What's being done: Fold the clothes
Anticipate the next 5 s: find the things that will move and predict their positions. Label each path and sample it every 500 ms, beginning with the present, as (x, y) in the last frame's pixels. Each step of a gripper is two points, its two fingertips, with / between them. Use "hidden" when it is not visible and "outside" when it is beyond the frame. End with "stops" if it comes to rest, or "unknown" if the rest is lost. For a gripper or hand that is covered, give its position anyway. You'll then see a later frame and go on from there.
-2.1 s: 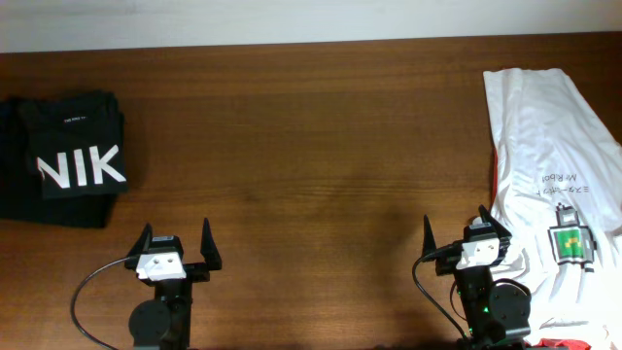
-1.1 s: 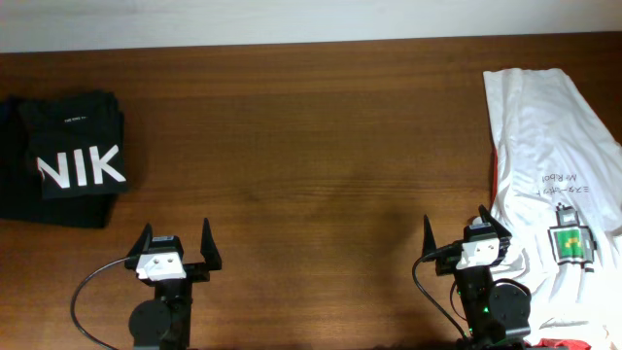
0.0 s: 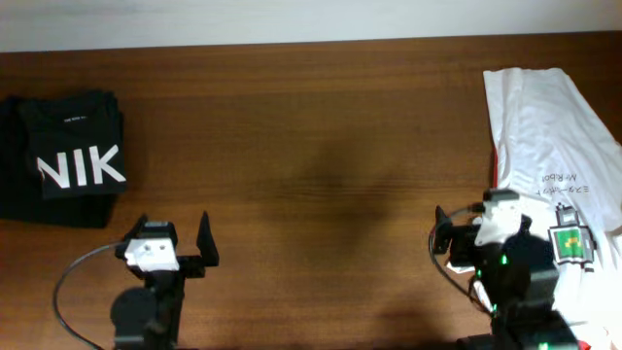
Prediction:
white T-shirt with robot print: (558, 206) (556, 206) (554, 206) (552, 201) (547, 199) (512, 188) (457, 199) (445, 205) (445, 206) (350, 183) (271, 167)
red shirt with white lettering: (554, 224) hidden hidden (554, 224) (554, 224) (551, 222) (545, 220) (544, 220) (544, 220) (536, 220) (536, 220)
robot's left gripper: (147, 218)/(202, 216) (149, 197)/(204, 196) (150, 197)/(204, 196) (150, 197)/(205, 196) (150, 197)/(204, 196) (151, 201)/(205, 200) (151, 201)/(205, 200) (205, 202)/(248, 210) (291, 254)/(321, 252) (199, 141)/(199, 141) (182, 236)/(218, 215)
robot's right gripper: (439, 209)/(492, 205) (477, 209)/(527, 230) (487, 228)/(501, 235) (515, 164)/(516, 164) (507, 172)/(507, 172) (452, 127)/(453, 127) (292, 149)/(297, 145) (422, 157)/(473, 161) (448, 164)/(499, 174) (457, 170)/(510, 178) (457, 173)/(511, 182)

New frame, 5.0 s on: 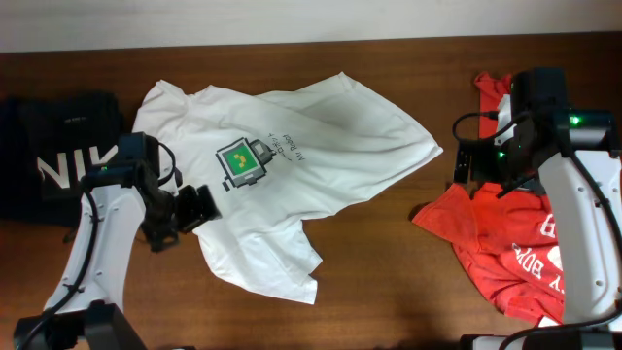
white T-shirt with robot print: (271, 167) (271, 167) (271, 167) (271, 167) (271, 167) (270, 170) (258, 173) (251, 175) stops
red shirt with white lettering: (536, 220) (536, 220) (536, 220) (536, 220) (536, 220) (536, 220) (536, 220) (540, 221) (545, 224) stops
robot's left gripper: (182, 236)/(218, 215) (199, 233)/(212, 226) (224, 248)/(245, 240) (212, 267)/(233, 256) (225, 269)/(236, 261) (231, 274)/(239, 268) (179, 259)/(179, 259) (173, 259)/(173, 259) stops
robot's right gripper: (457, 173)/(511, 182) (457, 174)/(511, 182) (400, 204)/(444, 198) (362, 244)/(402, 231) (363, 243)/(403, 230) (363, 243)/(403, 230) (386, 186)/(429, 189) (408, 218)/(408, 218) (489, 225)/(496, 229) (407, 181)/(429, 188) (414, 176)/(429, 181)

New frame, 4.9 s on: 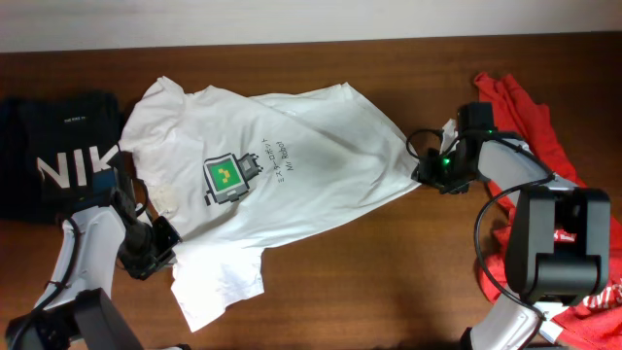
white T-shirt with robot print: (251, 175) (251, 175) (260, 163) (289, 123) (285, 119) (292, 27) (319, 156) (316, 166) (313, 177) stops
robot's left gripper: (173, 258)/(173, 258) (173, 258)/(173, 258) (159, 217)/(159, 217) (64, 87)/(64, 87) (81, 22)/(81, 22) (109, 25)/(109, 25) (200, 204)/(200, 204) (175, 256)/(175, 256) (179, 211)/(179, 211) (185, 195)/(193, 191) (227, 196)/(242, 194)
robot's right gripper: (412, 177)/(429, 183) (415, 176)/(425, 180) (448, 148)/(448, 148) (529, 79)/(530, 79) (513, 29)/(513, 29) (518, 42)/(519, 43) (486, 194)/(486, 194) (492, 248)/(493, 248) (476, 203)/(477, 203) (445, 174)/(470, 180) (453, 206)/(461, 208)

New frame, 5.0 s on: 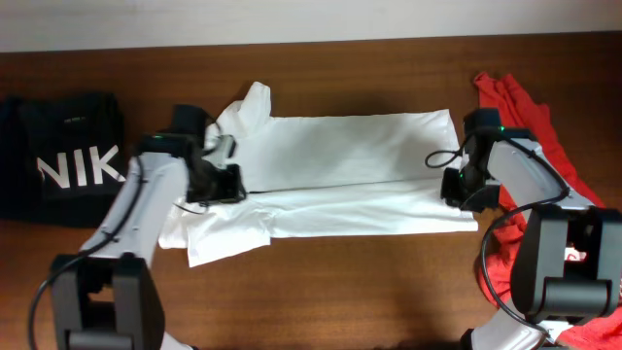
robot's left gripper: (227, 196)/(242, 194) (254, 225)/(274, 230) (259, 233)/(259, 233) (232, 166)/(259, 172) (192, 217)/(215, 212) (215, 213)/(215, 213) (179, 197)/(204, 190) (197, 169)/(201, 168) (187, 192)/(192, 190) (181, 230)/(190, 227) (165, 227)/(178, 223)
robot's right gripper: (453, 206)/(461, 208) (450, 218)/(458, 219) (450, 218)/(458, 219) (450, 218)/(458, 219) (450, 219)/(458, 221) (450, 219)/(458, 221) (450, 219)/(458, 221) (450, 219)/(458, 221) (449, 221)/(459, 223) (448, 248)/(460, 250) (452, 201)/(464, 204)

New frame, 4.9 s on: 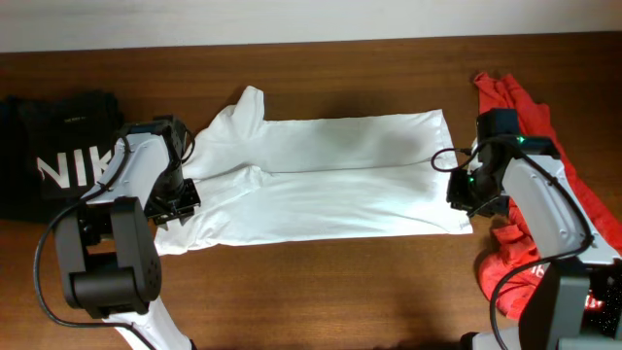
white T-shirt with robot print: (312, 179) (312, 179) (315, 198) (315, 198) (315, 198) (315, 198) (315, 198) (315, 199) (316, 204) (314, 227) (312, 229)
robot's left gripper: (168, 225)/(181, 222) (169, 232)/(182, 227) (166, 263)/(180, 259) (175, 149)/(205, 142) (212, 120)/(236, 118) (228, 128)/(238, 127) (234, 135)/(234, 135) (228, 133)/(228, 133) (221, 141)/(221, 141) (218, 213)/(218, 213) (216, 234)/(223, 232)
robot's right gripper: (454, 205)/(466, 208) (437, 206)/(447, 208) (440, 242)/(451, 244) (439, 187)/(470, 195) (437, 187)/(468, 195) (437, 183)/(468, 191) (436, 147)/(466, 154) (432, 128)/(453, 131) (456, 131)/(456, 131) (466, 186)/(467, 186) (460, 224)/(472, 225)

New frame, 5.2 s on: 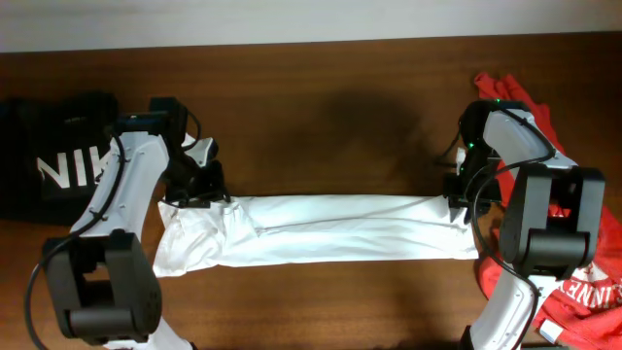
robot's left gripper: (211, 204)/(227, 200) (213, 207)/(225, 207) (194, 252)/(207, 250) (202, 220)/(228, 215) (193, 225)/(193, 225) (183, 247)/(183, 247) (185, 263)/(185, 263) (177, 273)/(181, 272) (183, 241)/(206, 231) (171, 296)/(198, 268) (188, 289)/(196, 281)

